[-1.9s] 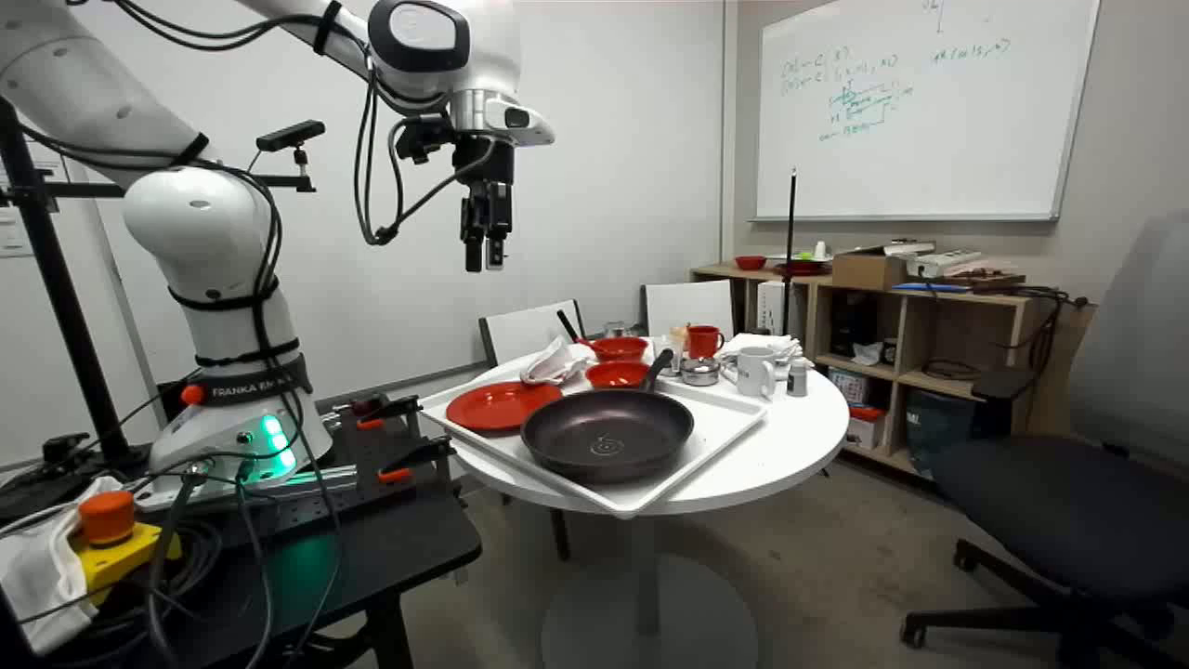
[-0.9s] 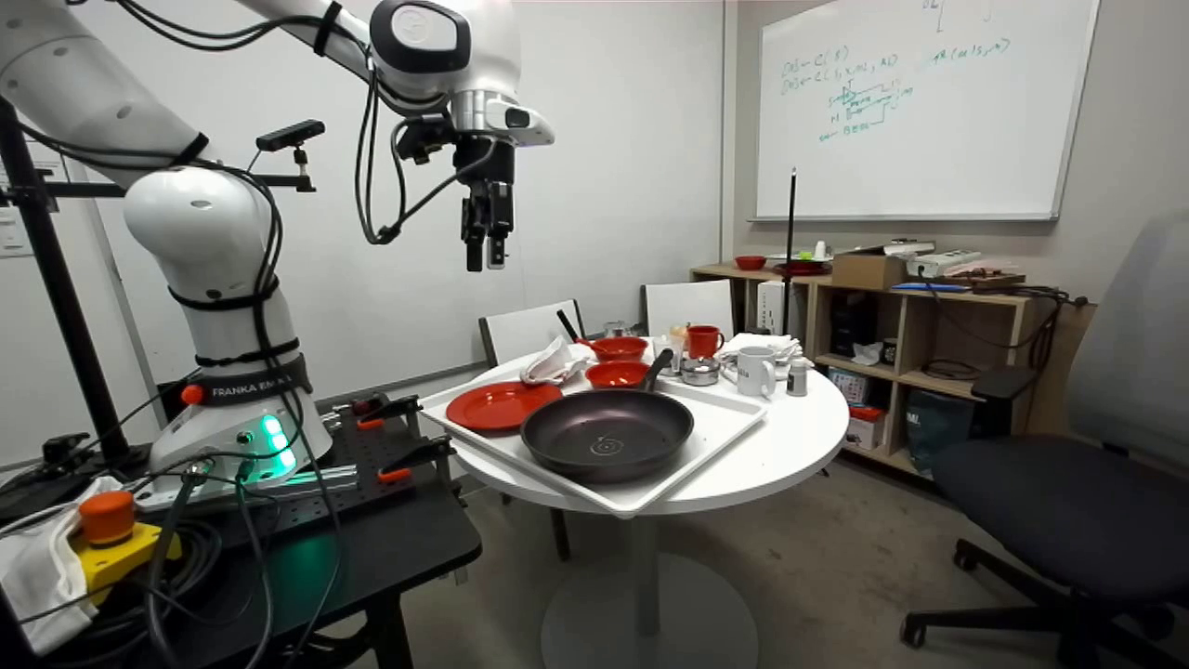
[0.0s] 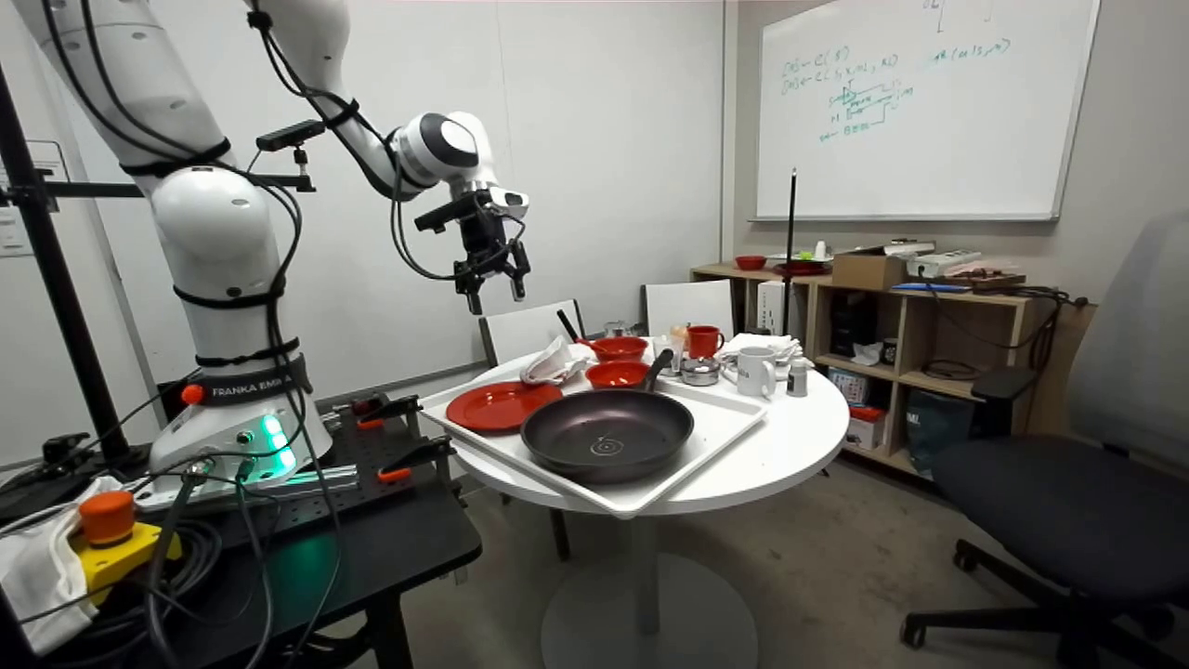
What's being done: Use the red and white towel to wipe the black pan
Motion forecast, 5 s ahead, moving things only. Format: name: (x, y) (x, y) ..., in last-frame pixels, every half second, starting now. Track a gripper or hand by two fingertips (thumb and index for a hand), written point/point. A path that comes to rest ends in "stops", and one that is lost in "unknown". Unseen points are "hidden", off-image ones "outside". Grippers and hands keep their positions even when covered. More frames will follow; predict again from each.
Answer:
gripper: (521, 301)/(482, 315) (530, 316)/(489, 336) (532, 329)/(497, 348) (527, 340)/(494, 357) (533, 345)/(499, 362) (534, 361)/(501, 376) (530, 353)/(501, 369) (541, 366)/(514, 381) (547, 373)/(521, 387) (547, 376)/(532, 384) (542, 375)/(538, 377)

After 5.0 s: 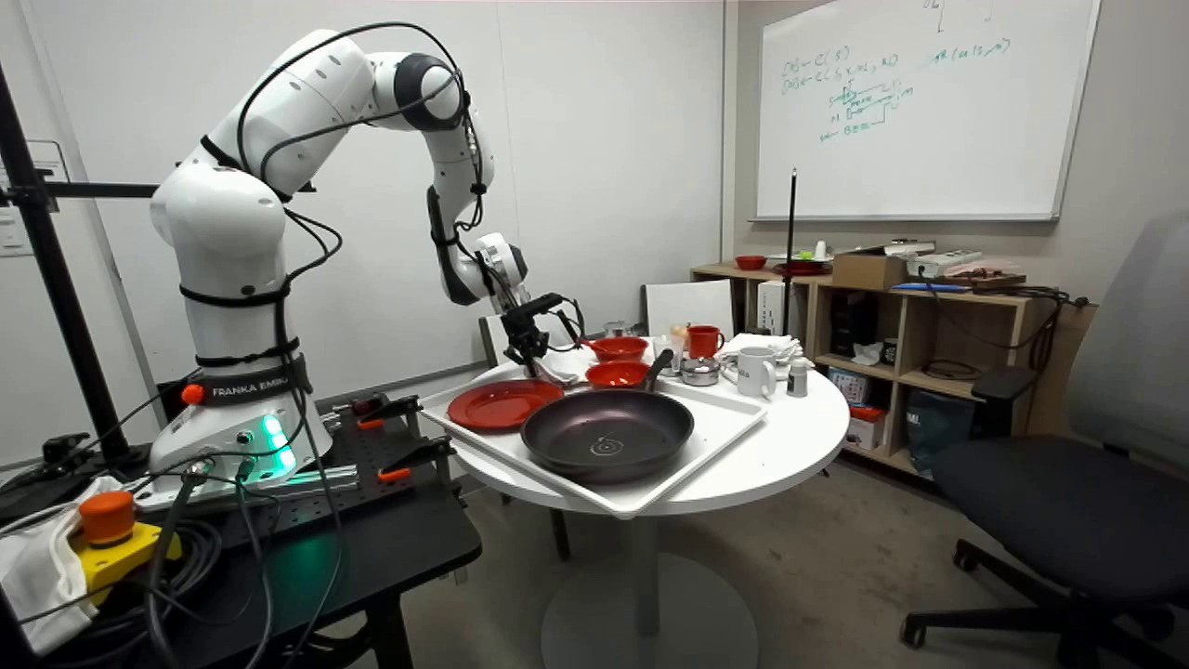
red and white towel: (559, 362) (543, 346) (527, 331) (520, 317) (548, 313) (576, 309) (586, 328) (586, 361) (593, 385) (598, 397) (598, 405)
gripper: (542, 375)/(538, 377) (528, 354)/(525, 356) (513, 309)/(509, 311) (526, 291)/(521, 292) (539, 286)/(534, 286) (562, 291)/(558, 290) (578, 306)/(575, 304) (580, 344)/(578, 341) (589, 364)/(589, 361) (590, 367)/(590, 363) (592, 377)/(592, 374)

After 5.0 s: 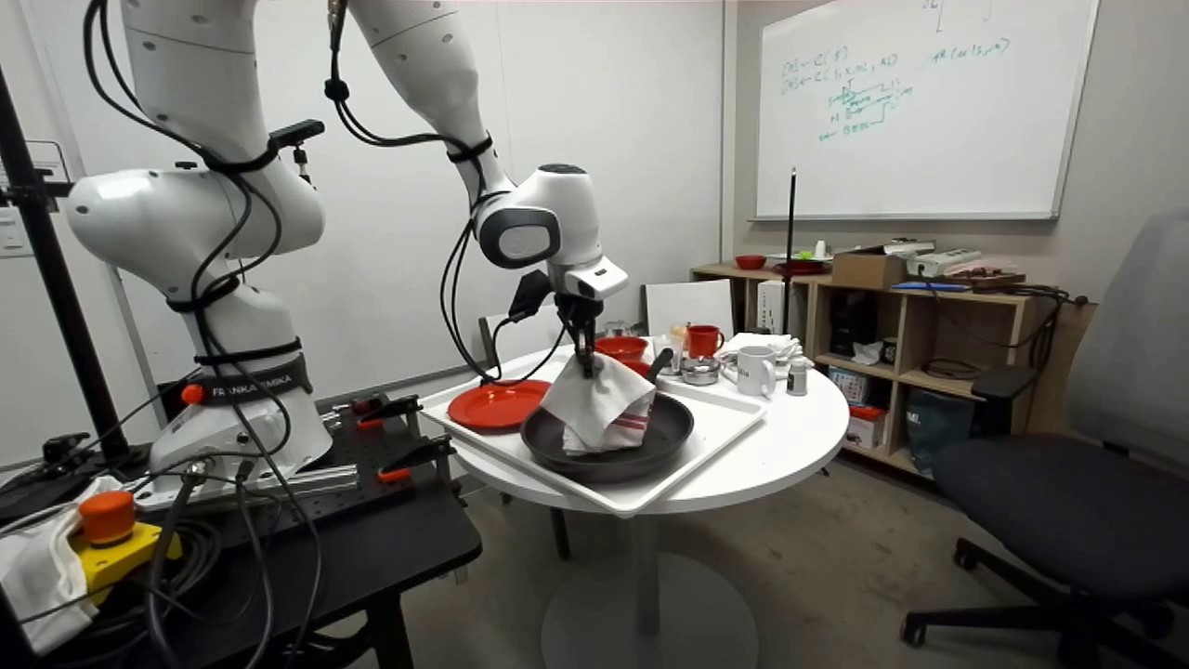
red and white towel: (598, 405) (614, 426) (630, 444) (641, 444) (637, 436) (606, 435) (581, 434) (588, 442) (609, 447) (652, 439) (657, 434)
gripper: (592, 377)/(592, 374) (605, 418)/(606, 413) (644, 451)/(645, 446) (673, 449)/(673, 444) (653, 442)/(652, 438) (629, 441)/(628, 437) (586, 444)/(583, 440) (586, 469)/(583, 466) (618, 468)/(616, 465) (685, 448)/(683, 446) (692, 430)/(689, 428)

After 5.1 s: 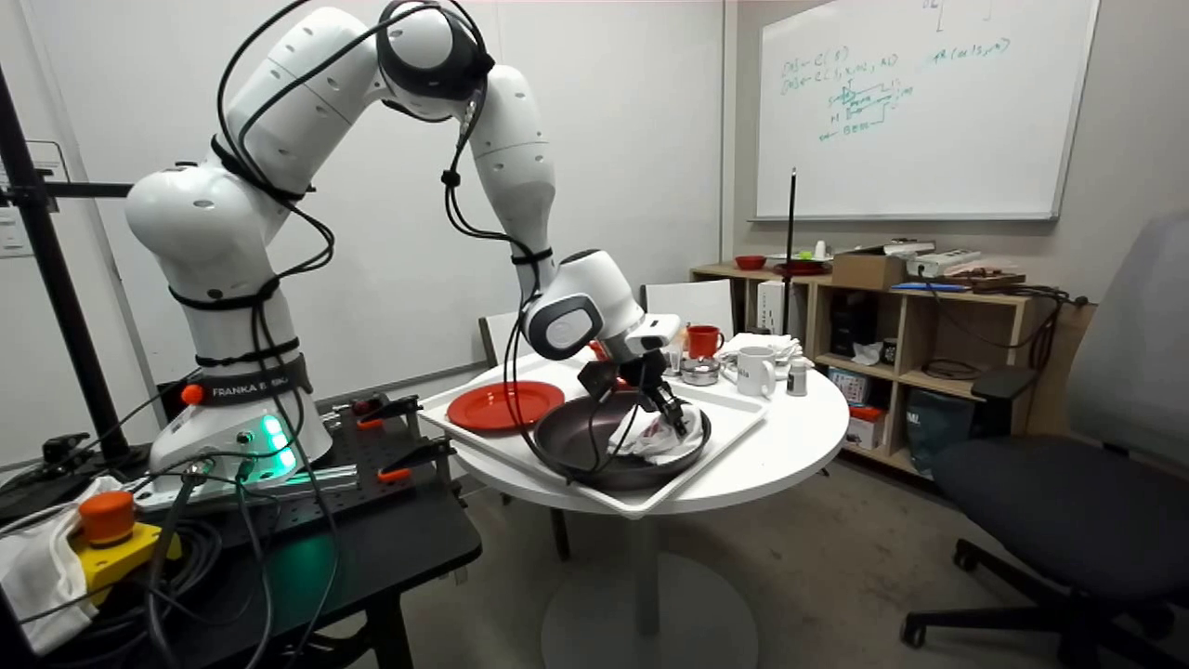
red and white towel: (656, 433) (625, 436) (597, 437) (575, 437) (587, 439) (624, 438) (661, 434) (650, 434) (627, 439) (595, 439) (573, 439)
gripper: (683, 434)/(680, 431) (650, 443)/(646, 440) (609, 442)/(606, 439) (582, 448)/(578, 446) (595, 449)/(592, 446) (664, 436)/(660, 433) (698, 421)/(695, 418) (678, 431)/(675, 428) (646, 450)/(643, 448) (607, 448)/(603, 446) (572, 450)/(568, 448)

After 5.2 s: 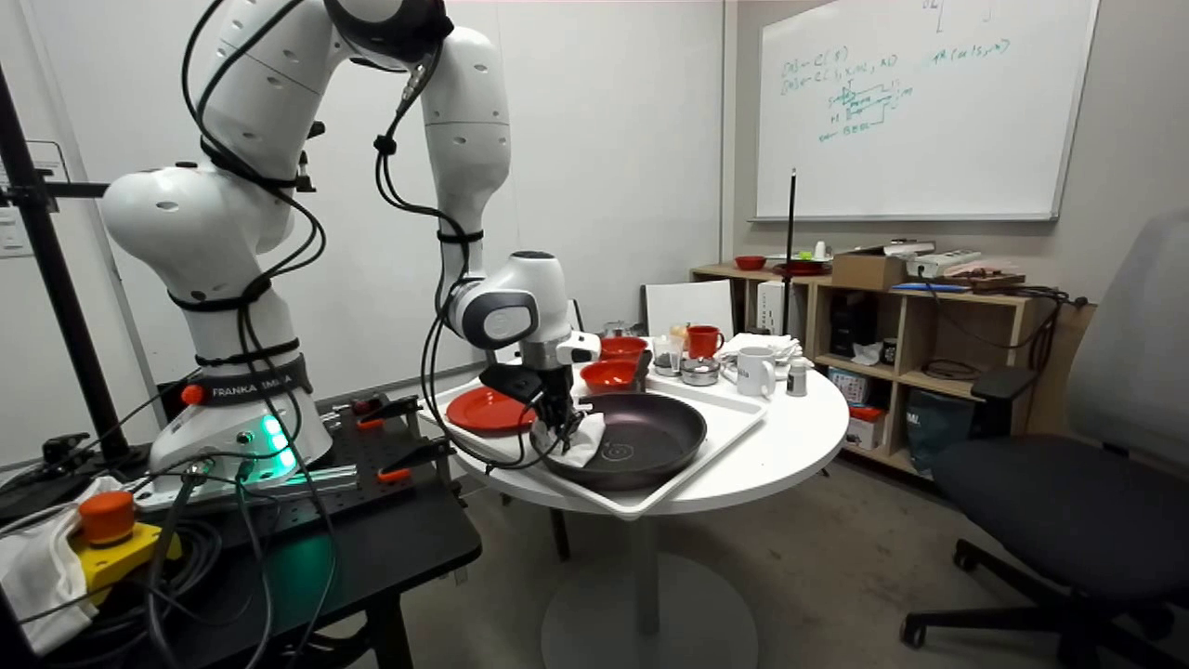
red and white towel: (567, 439) (566, 439) (587, 442) (626, 440) (676, 405) (673, 369) (623, 359) (571, 341) (547, 321) (540, 318) (537, 321)
white VR controller: hidden hidden hidden hidden hidden hidden hidden hidden (9, 65) (46, 122) (89, 190)
human hand: outside outside outside outside outside outside outside outside (0, 78)/(13, 143) (52, 137)/(73, 205) (113, 206)/(143, 279)
gripper: (565, 451)/(561, 448) (564, 452)/(560, 450) (605, 456)/(601, 453) (651, 455)/(647, 452) (693, 387)/(689, 386) (677, 345)/(672, 343) (617, 338)/(613, 336) (566, 322)/(563, 319) (541, 299)/(539, 297) stops

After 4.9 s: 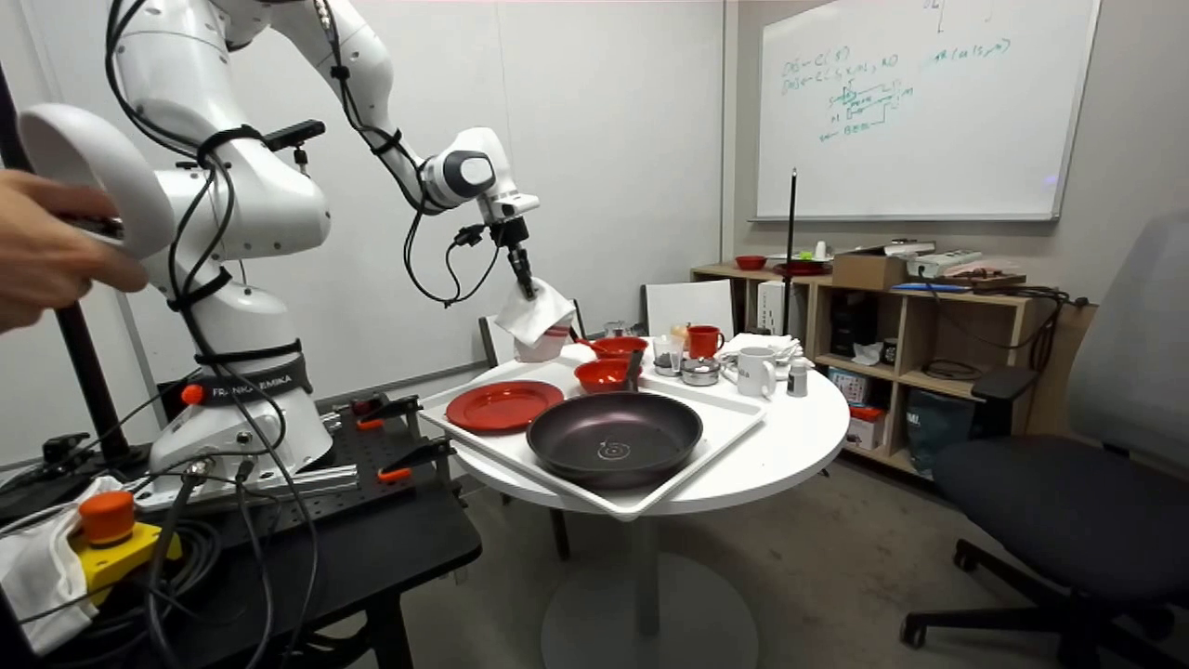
red and white towel: (537, 320) (537, 327) (537, 335) (537, 344) (538, 347) (539, 348) (541, 349) (541, 349) (541, 349) (548, 355) (556, 361)
gripper: (533, 299)/(533, 298) (533, 308)/(533, 307) (534, 311)/(535, 310) (534, 325)/(534, 323) (535, 328)/(536, 326) (537, 330)/(537, 329) (538, 331)/(538, 330) (535, 331)/(535, 330) (536, 334)/(536, 333) (543, 340)/(543, 339) (545, 346)/(545, 345)

